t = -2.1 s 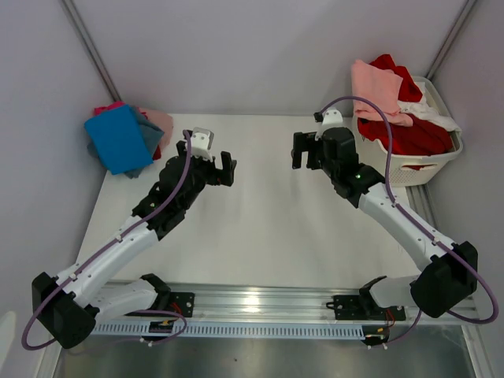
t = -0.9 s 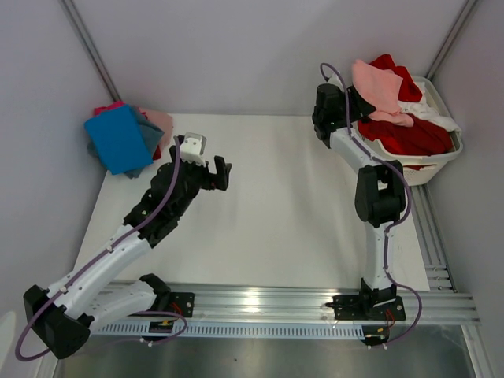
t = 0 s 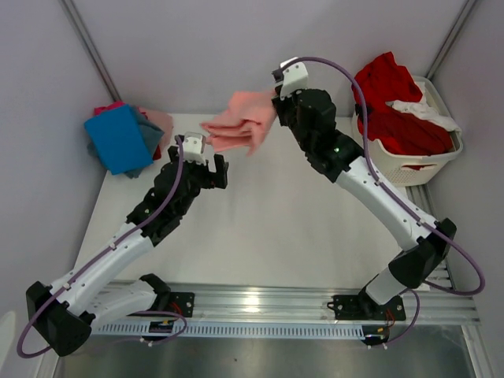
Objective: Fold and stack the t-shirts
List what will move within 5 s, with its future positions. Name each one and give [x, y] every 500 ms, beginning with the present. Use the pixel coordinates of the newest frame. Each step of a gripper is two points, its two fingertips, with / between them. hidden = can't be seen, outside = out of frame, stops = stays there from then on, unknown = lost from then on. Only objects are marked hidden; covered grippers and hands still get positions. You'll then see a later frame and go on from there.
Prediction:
salmon pink t-shirt: [243, 120] [278, 165] [283, 167] [284, 171] [244, 202] [256, 185] [263, 180] [263, 180] [263, 179] [266, 178] [268, 176]
robot's left gripper: [198, 157]/[227, 162] [195, 160]/[224, 163] [197, 161]/[226, 165] [199, 165]/[227, 169] [195, 170]/[223, 173] [198, 168]/[226, 171] [200, 171]/[227, 172] [220, 176]/[241, 167] [229, 181]/[245, 168] [220, 185]/[234, 169] [224, 187]/[236, 171]
robot's right gripper: [281, 97]/[281, 97] [296, 174]/[321, 171] [279, 157]/[301, 158] [296, 166]/[296, 166] [238, 216]/[256, 199] [280, 179]/[304, 178] [281, 182]/[294, 185] [257, 185]/[271, 186] [245, 200]/[259, 198] [249, 210]/[260, 207] [248, 211]/[260, 203]

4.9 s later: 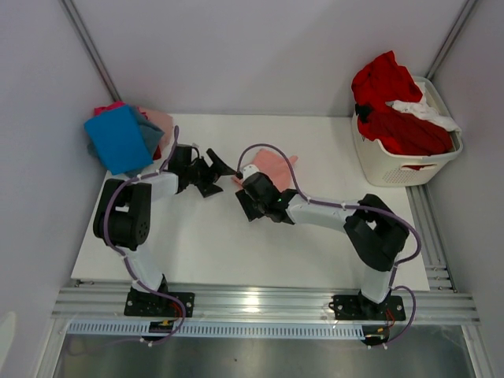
salmon pink t-shirt: [268, 176] [268, 176] [268, 176] [275, 168] [310, 201] [295, 203] [275, 199] [283, 186] [288, 182] stops
robot's left gripper: [223, 188]/[235, 173] [223, 185]/[235, 169] [222, 185]/[233, 169] [222, 185]/[233, 169] [226, 183]/[236, 168] [232, 183]/[243, 169] [232, 183]/[242, 168] [228, 183]/[239, 168] [243, 187]/[255, 174] [252, 200]/[265, 188] [247, 199]/[256, 192]
robot's right gripper: [247, 211]/[258, 205] [261, 214]/[270, 205] [272, 205]/[272, 205] [298, 135]/[298, 135] [330, 150]/[330, 150] [277, 131]/[277, 131] [222, 116]/[222, 116] [326, 97]/[326, 97] [335, 180]/[335, 180] [332, 177]/[332, 177] [332, 177]/[332, 177]

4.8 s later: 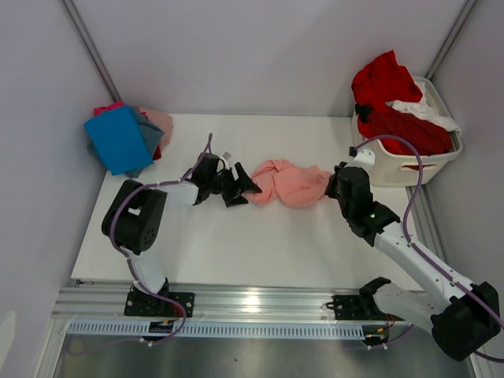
salmon pink t-shirt: [290, 183] [290, 183] [292, 180] [291, 179] [285, 182] [275, 190] [270, 194] [265, 197] [259, 200] stops
robot's left gripper: [249, 201]/[261, 191] [246, 196]/[252, 192] [246, 188]/[255, 182] [250, 182]/[250, 182] [201, 141]/[201, 141] [205, 154]/[205, 154] [211, 161]/[211, 161] [211, 196]/[211, 196] [190, 225]/[215, 222] [211, 222]/[234, 221] [198, 226]/[222, 228]
robot's right gripper: [332, 177]/[332, 177] [331, 177]/[331, 177] [331, 175]/[331, 175] [332, 173]/[332, 173] [372, 162]/[372, 162] [365, 162]/[380, 169] [330, 167]/[344, 172] [310, 182]/[322, 186] [299, 180]/[311, 183] [299, 181]/[312, 184] [300, 186]/[312, 188]

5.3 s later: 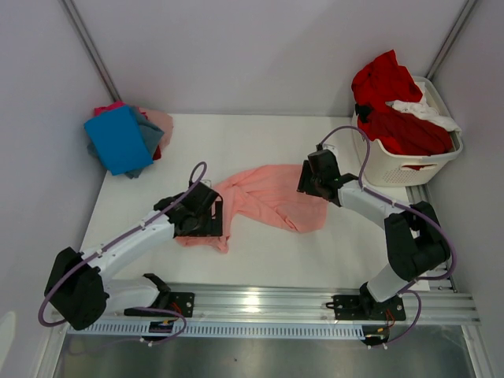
salmon pink t-shirt: [257, 202] [257, 202] [257, 202] [257, 202] [257, 202] [257, 201] [252, 200] [243, 202] stops
robot's left gripper: [193, 232]/[218, 232] [192, 232]/[210, 220] [195, 239]/[211, 225] [192, 240]/[207, 227] [195, 226]/[203, 218] [201, 212]/[201, 212] [178, 196]/[178, 196] [160, 200]/[160, 200] [164, 202]/[177, 187] [197, 216]/[212, 208] [191, 239]/[205, 231]
robot's right gripper: [299, 186]/[312, 189] [302, 191]/[314, 194] [303, 196]/[315, 198] [304, 198]/[316, 200] [304, 198]/[316, 200] [304, 198]/[315, 200] [304, 198]/[314, 200] [303, 198]/[314, 200] stops

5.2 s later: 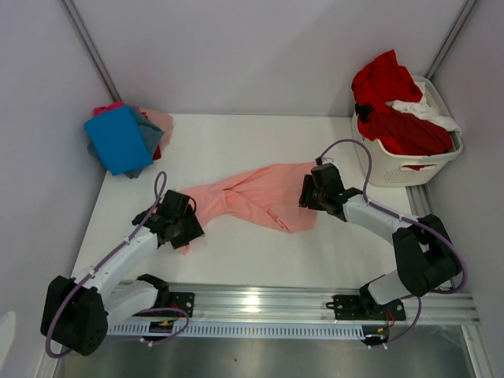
robot's left gripper: [188, 242]/[202, 234] [178, 246]/[191, 239] [181, 235]/[192, 228] [184, 227]/[193, 222] [193, 224]/[201, 219] [193, 235]/[201, 231] [191, 237]/[199, 233] [167, 239]/[175, 233] [185, 222]/[194, 217] [177, 230]/[186, 224] [180, 224]/[190, 217]

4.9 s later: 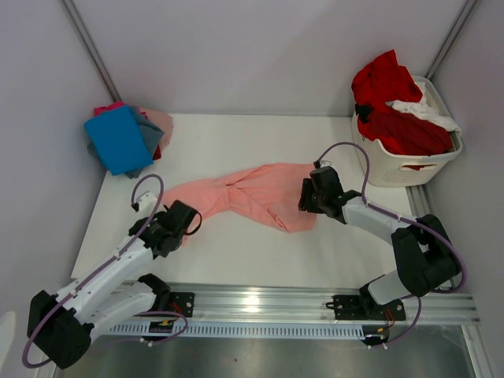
robot's left gripper: [164, 235]/[173, 228] [200, 226]/[210, 222] [195, 227]/[205, 223] [186, 230]/[196, 226] [181, 228]/[190, 224] [187, 224]/[187, 224] [189, 203]/[189, 203] [177, 187]/[177, 187] [173, 194]/[173, 194] [182, 203]/[182, 203] [182, 209]/[182, 209]
robot's right gripper: [299, 204]/[310, 206] [299, 205]/[310, 206] [299, 205]/[309, 207] [300, 208]/[310, 209] [298, 209]/[309, 210] [298, 211]/[309, 212] [298, 211]/[309, 212] [300, 210]/[311, 211] [300, 202]/[312, 204] [303, 170]/[314, 173] [305, 165]/[315, 168]

